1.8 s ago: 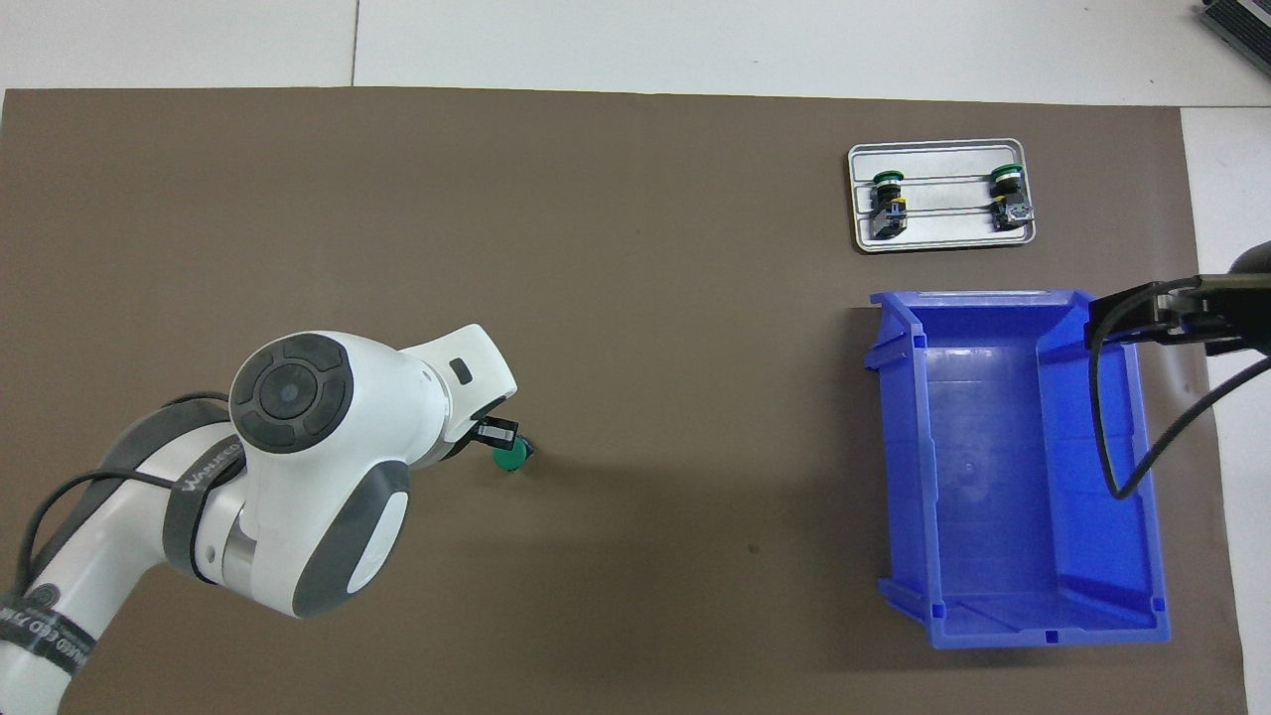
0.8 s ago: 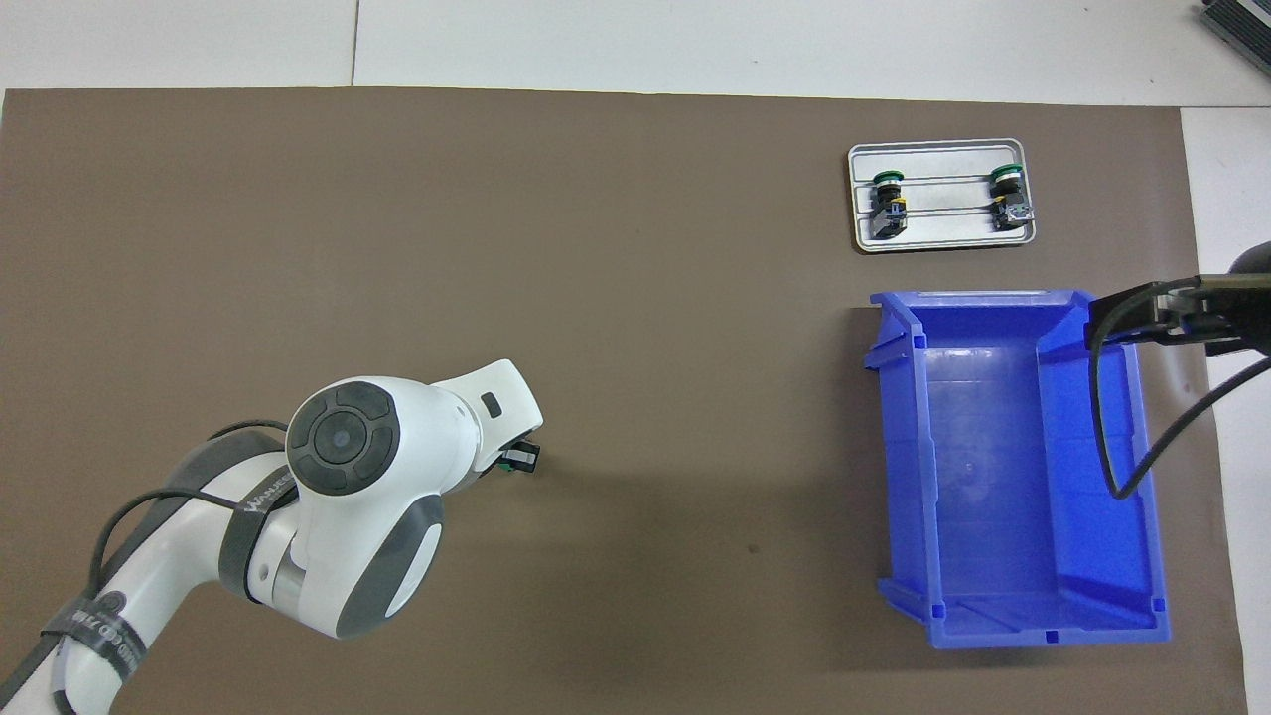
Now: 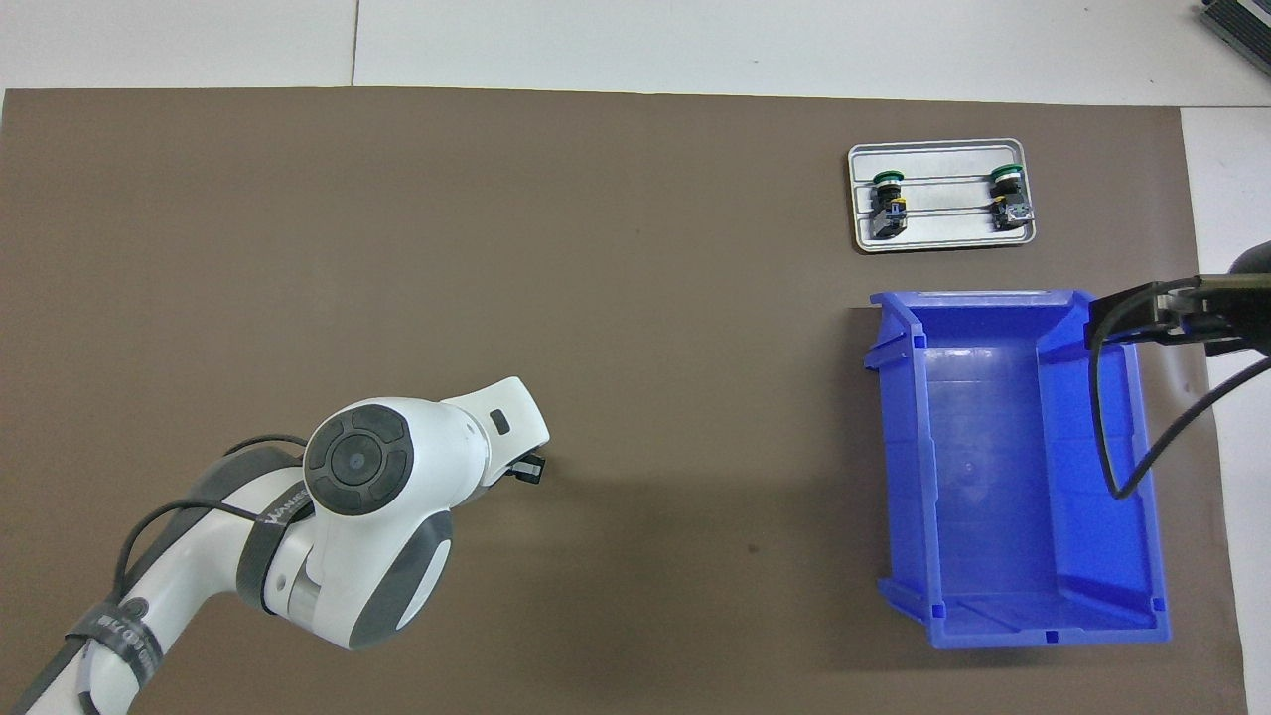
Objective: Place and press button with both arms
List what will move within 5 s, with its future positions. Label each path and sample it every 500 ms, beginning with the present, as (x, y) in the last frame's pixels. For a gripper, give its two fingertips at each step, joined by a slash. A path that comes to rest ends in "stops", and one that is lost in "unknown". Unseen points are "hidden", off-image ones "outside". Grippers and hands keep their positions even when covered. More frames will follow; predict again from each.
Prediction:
robot's left gripper: (507, 449)/(507, 449) (506, 448)/(506, 448) (470, 392)/(469, 392) (313, 325)/(258, 316) (202, 308)/(98, 292) (160, 308)/(48, 293) (200, 342)/(97, 331) (187, 333)/(83, 323) (190, 314)/(85, 304) (157, 289)/(46, 280) (160, 286)/(49, 277)
robot's right gripper: (1209, 342)/(1094, 337) (1209, 342)/(1094, 337) (1209, 342)/(1094, 337) (1185, 341)/(1074, 336) (1003, 353)/(908, 335) (784, 395)/(704, 367) (639, 418)/(573, 384) (574, 463)/(513, 434) (551, 463)/(497, 439) (537, 459)/(503, 444) (541, 432)/(513, 419)

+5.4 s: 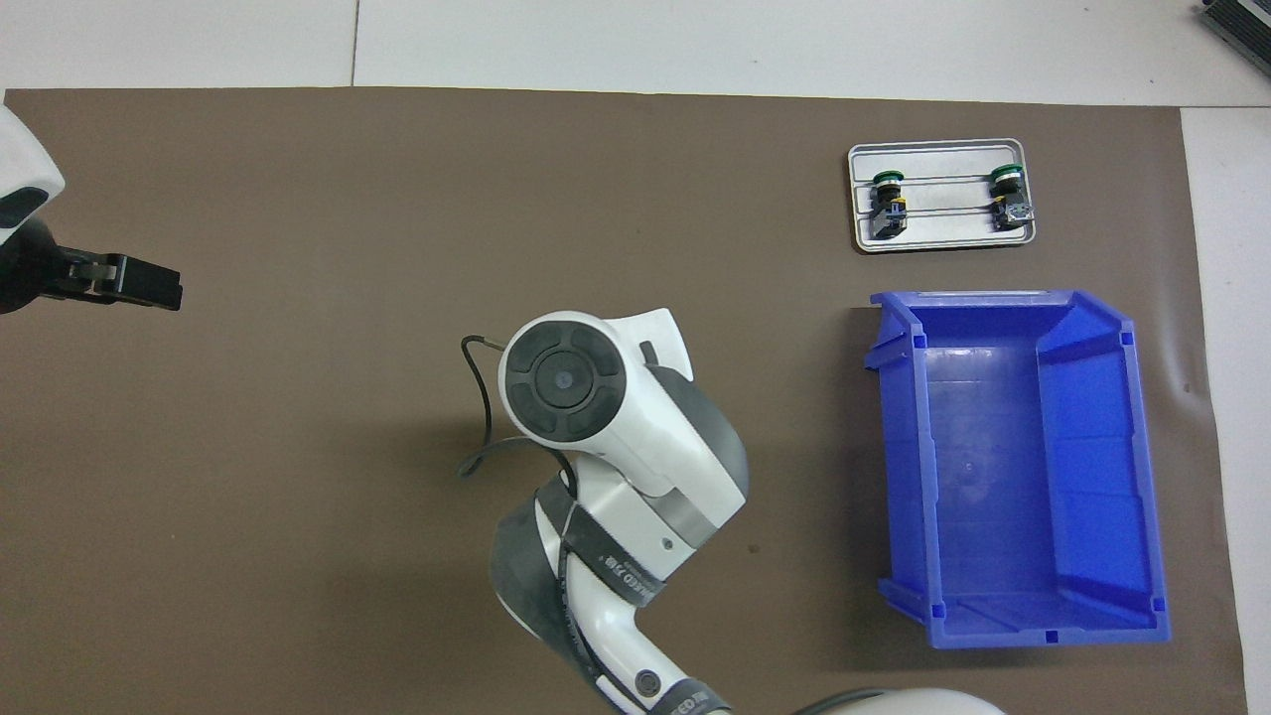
green push button: hidden hidden hidden (994, 329) (996, 354) (991, 371) stops
robot's right gripper: (611, 385)/(581, 371) (752, 318)/(722, 298) (929, 325)/(902, 299) (1011, 349)/(990, 321) (1007, 369)/(989, 343) (1006, 385)/(986, 352) (1042, 389)/(998, 327) (1134, 380)/(1047, 353) (1257, 311)/(1148, 297) outside/(1161, 293) (1269, 307)/(1155, 305)

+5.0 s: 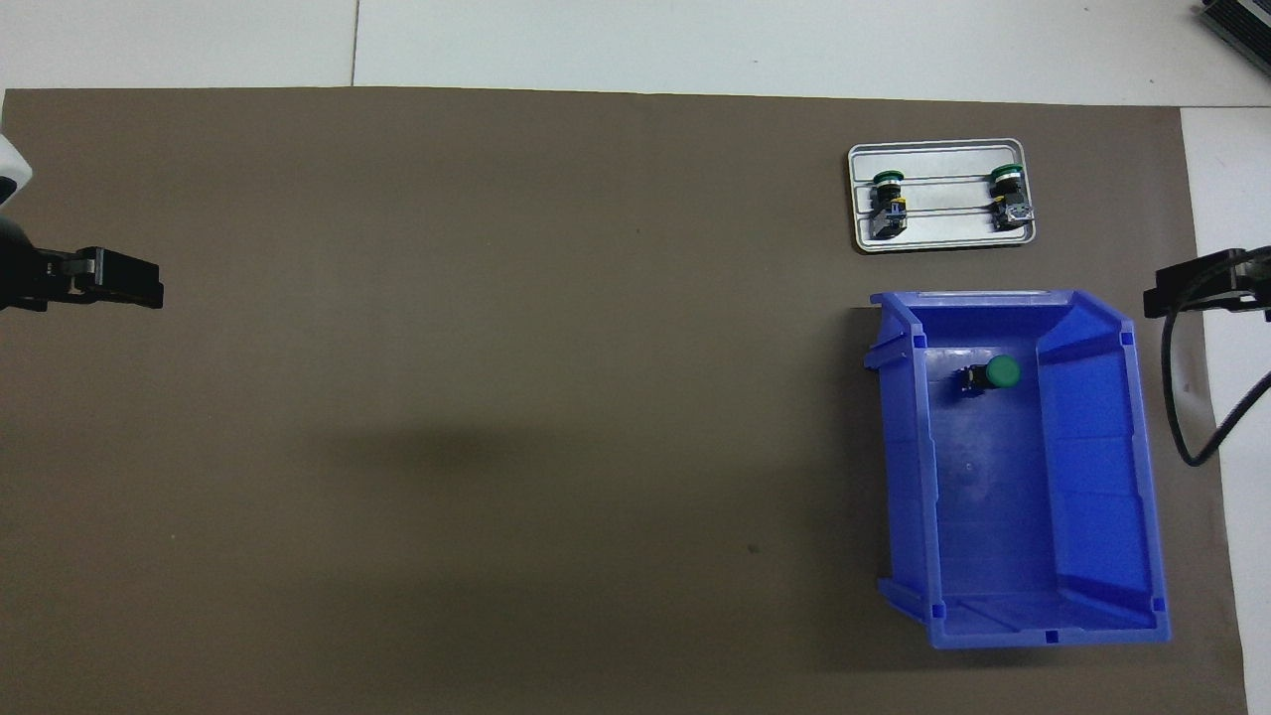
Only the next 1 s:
robot's right gripper: (1269, 307)/(1155, 305) (1266, 309)/(1150, 308) (1241, 325)/(1124, 317)

